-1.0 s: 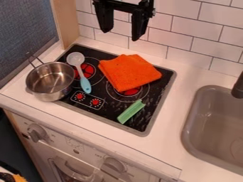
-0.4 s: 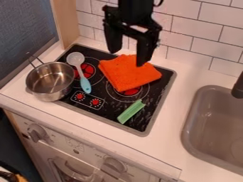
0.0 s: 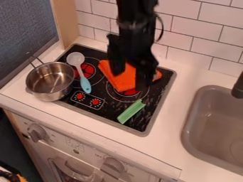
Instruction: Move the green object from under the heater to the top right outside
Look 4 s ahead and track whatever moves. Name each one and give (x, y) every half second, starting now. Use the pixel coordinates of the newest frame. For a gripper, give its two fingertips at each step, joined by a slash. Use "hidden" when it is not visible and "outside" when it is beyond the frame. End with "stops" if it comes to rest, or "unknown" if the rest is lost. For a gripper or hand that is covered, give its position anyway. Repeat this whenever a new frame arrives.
green celery stick: (131, 112) (131, 112) (130, 111) (126, 110) (135, 94) (160, 61) (178, 67) (179, 84) (181, 88)
black robot gripper: (117, 74)/(141, 90) (122, 97)/(143, 114) (124, 105)/(138, 119) (125, 105)/(135, 115) (133, 88)/(144, 97) (156, 57)/(168, 63) (174, 66)/(186, 71) (173, 82)/(186, 87) (171, 82)/(193, 89)

